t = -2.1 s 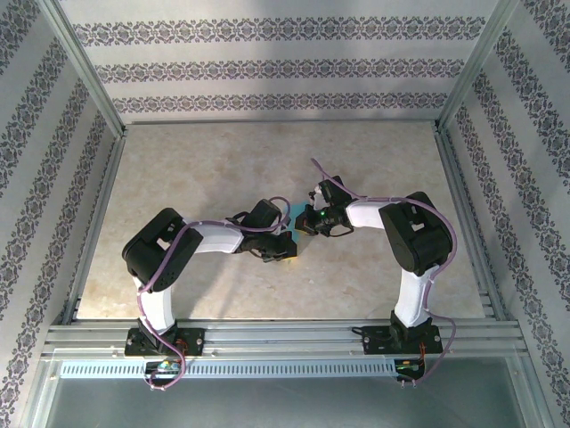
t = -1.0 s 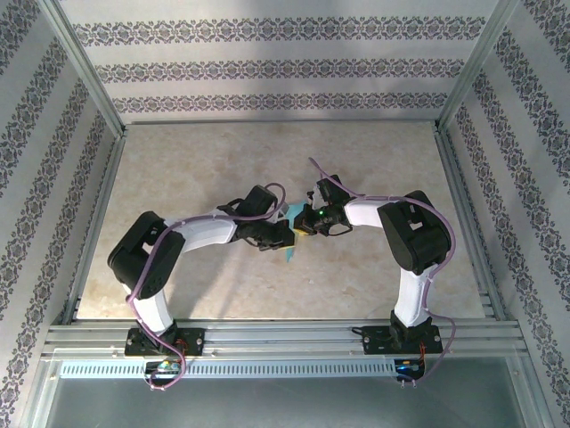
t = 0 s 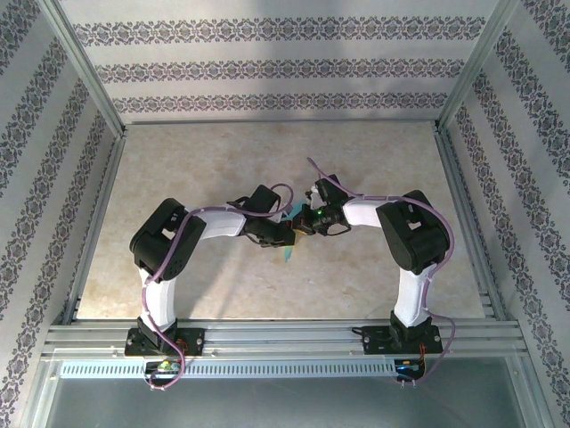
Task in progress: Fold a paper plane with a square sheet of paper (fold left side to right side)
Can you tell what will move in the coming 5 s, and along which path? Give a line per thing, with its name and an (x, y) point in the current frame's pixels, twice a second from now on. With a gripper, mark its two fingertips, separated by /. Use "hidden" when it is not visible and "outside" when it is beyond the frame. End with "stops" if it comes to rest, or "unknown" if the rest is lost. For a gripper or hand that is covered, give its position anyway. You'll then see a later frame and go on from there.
turquoise folded paper: (295, 226) (293, 226) (294, 226) (294, 226) (294, 226) (287, 212) (259, 219) (268, 227) stops
robot's left gripper: (294, 245)/(295, 245) (291, 259)/(292, 259) (288, 254)/(289, 254) (244, 228)/(257, 229) (233, 223)/(247, 222) (210, 213)/(230, 210) (183, 217)/(207, 210) (186, 220)/(211, 213) stops
robot's right gripper: (293, 229)/(293, 229) (292, 229)/(292, 230) (292, 222)/(298, 224) (286, 219)/(303, 219) (294, 226)/(301, 225) (298, 208)/(299, 208) (263, 220)/(264, 220) (275, 228)/(278, 229) (283, 223)/(292, 225) (266, 230)/(281, 229) (267, 235)/(282, 234)

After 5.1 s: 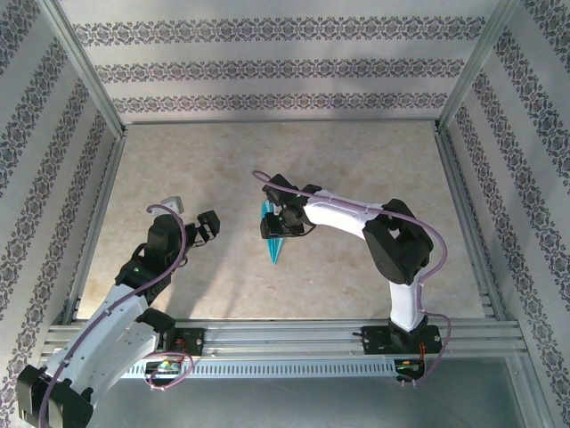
turquoise folded paper: (273, 227) (274, 228) (275, 229) (275, 229) (281, 214) (290, 189) (296, 185) (297, 187) stops
robot's right gripper: (267, 235)/(281, 234) (271, 235)/(278, 234) (271, 239)/(275, 238) (272, 240)/(275, 240) (276, 236)/(277, 236) (291, 197)/(291, 197) (295, 194)/(295, 194) (296, 198)/(296, 198) (294, 200)/(297, 200) (290, 200)/(301, 200) (290, 201)/(302, 201)

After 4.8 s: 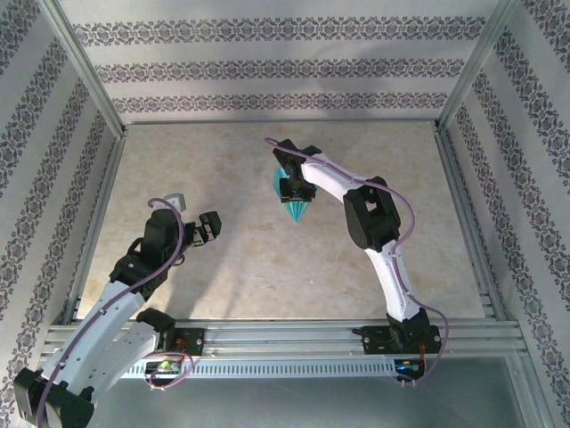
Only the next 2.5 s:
robot's left gripper: (184, 223)/(214, 216) (184, 222)/(214, 216) (178, 214)/(209, 206) (157, 205)/(188, 196) (147, 203)/(180, 197) (162, 203)/(193, 201)
robot's right gripper: (290, 201)/(302, 200) (289, 199)/(302, 199) (296, 193)/(317, 191) (364, 196)/(398, 198) (372, 200)/(402, 202) (369, 193)/(399, 194)

